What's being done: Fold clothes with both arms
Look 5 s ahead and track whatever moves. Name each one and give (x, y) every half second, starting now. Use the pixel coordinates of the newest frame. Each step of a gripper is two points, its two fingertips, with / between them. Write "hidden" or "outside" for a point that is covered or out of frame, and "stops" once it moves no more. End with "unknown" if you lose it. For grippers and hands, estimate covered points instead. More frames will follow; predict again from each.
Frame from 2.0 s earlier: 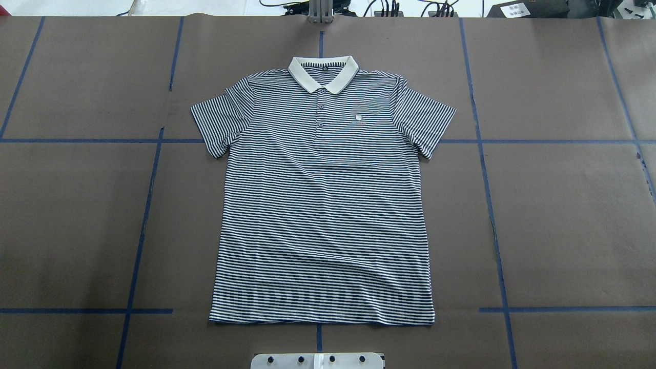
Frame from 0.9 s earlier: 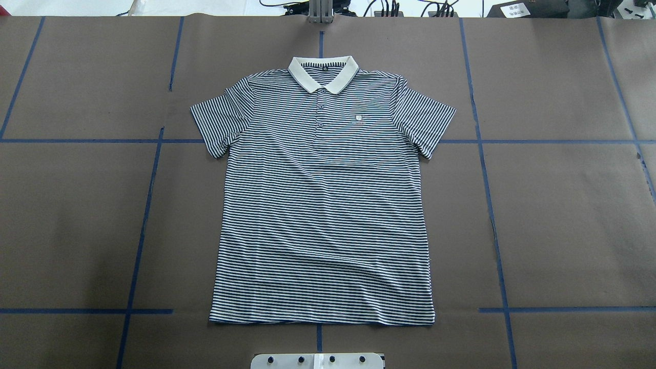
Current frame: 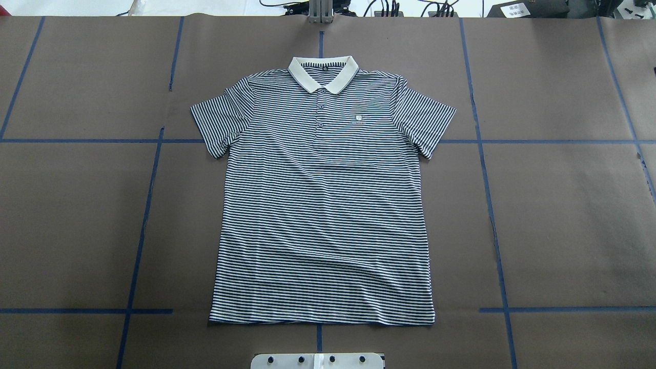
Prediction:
robot's right gripper: (588, 52)/(625, 48) (481, 58)/(515, 59) (450, 87)/(474, 87) (439, 102)/(459, 102) (438, 107)/(457, 107) (439, 109)/(459, 109) (441, 110)/(457, 110) (444, 107)/(444, 107) (413, 96)/(413, 96) (359, 92)/(360, 92) (348, 98)/(348, 98)

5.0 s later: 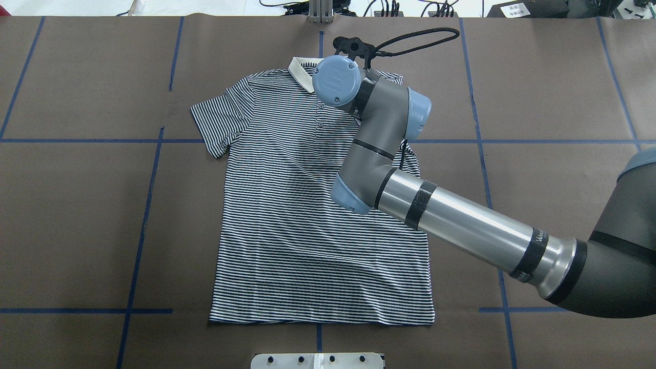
robot's left gripper: outside outside outside (22, 11)/(53, 26) (123, 56)/(154, 63) (175, 98)/(195, 95) (186, 107)/(205, 105) (188, 108)/(204, 106) (194, 107)/(202, 106) (207, 100)/(207, 100) (241, 84)/(241, 84)
robot's right gripper: (348, 98)/(349, 98) (338, 88)/(353, 91) (353, 47)/(390, 48) (440, 20)/(478, 16) (530, 22)/(565, 13) (540, 26)/(575, 17) (542, 29)/(577, 20) stops

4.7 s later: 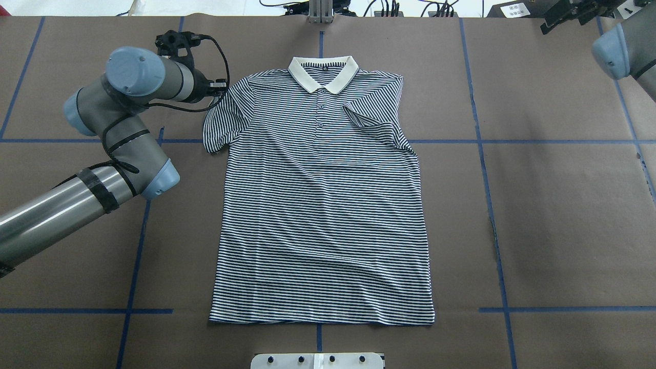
robot's left gripper: (220, 92)/(220, 92) (264, 88)/(264, 88) (286, 102)/(287, 101) (274, 95)/(296, 94) (235, 82)/(268, 84) (224, 93)/(241, 92) (225, 106)/(239, 104) (233, 118)/(245, 116) (228, 122)/(239, 120) (229, 123)/(240, 121) (233, 125)/(241, 124)

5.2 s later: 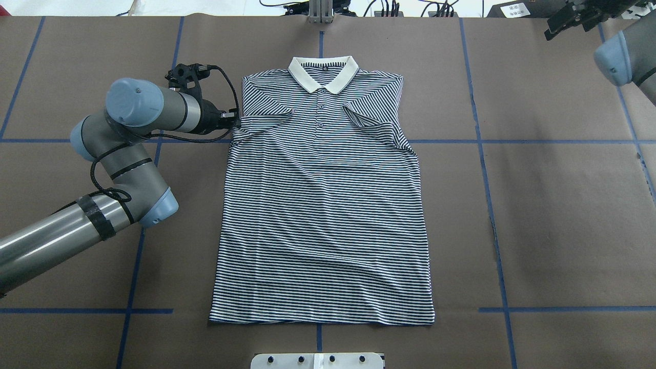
robot's left gripper: (235, 126)/(242, 125) (247, 124)/(247, 124) (258, 133)/(260, 132) (254, 143)/(280, 137) (256, 146)/(287, 139) (246, 125)/(277, 121) (235, 105)/(267, 103) stops
robot's right gripper: (548, 37)/(583, 29) (548, 37)/(583, 29) (549, 38)/(584, 30) (549, 38)/(584, 30) (530, 37)/(566, 32) (458, 59)/(491, 62) (405, 103)/(427, 106) (386, 119)/(404, 121) (384, 124)/(398, 124) (386, 126)/(397, 126) (388, 125)/(388, 125)

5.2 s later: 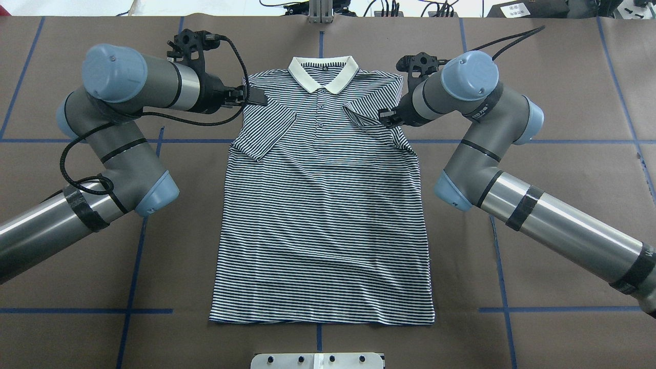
robot's left gripper: (234, 103)/(266, 102) (234, 103)/(266, 102) (234, 104)/(266, 102) (236, 109)/(268, 108) (219, 167)/(254, 165) (202, 250)/(236, 245) (202, 303)/(227, 297) (205, 320)/(227, 314) (215, 321)/(230, 318) stops
robot's right gripper: (386, 126)/(386, 126) (376, 136)/(376, 136) (365, 147)/(382, 144) (361, 152)/(397, 149) (395, 196)/(434, 201) (401, 253)/(440, 265) (410, 264)/(449, 277) (414, 264)/(452, 277) stops

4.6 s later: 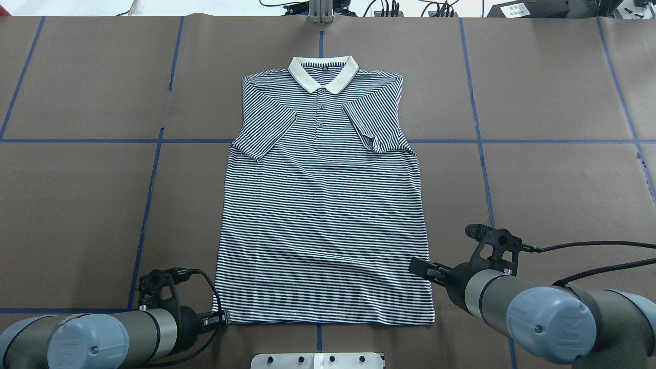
robot's left gripper: (215, 320)/(230, 317) (217, 319)/(228, 316) (223, 315)/(224, 315) (227, 311)/(228, 311) (230, 311)/(231, 310) (230, 311)/(231, 310) (231, 311)/(231, 311) (231, 311)/(232, 311) (232, 311)/(233, 311) (232, 312)/(232, 312) (201, 329)/(202, 329)
robot's right gripper: (416, 264)/(455, 277) (417, 264)/(456, 277) (420, 272)/(455, 287) (428, 303)/(454, 315) (425, 316)/(451, 327) (417, 319)/(441, 330) (419, 313)/(440, 323) (420, 306)/(440, 315) (427, 308)/(430, 309) (430, 303)/(431, 303) (458, 303)/(459, 303)

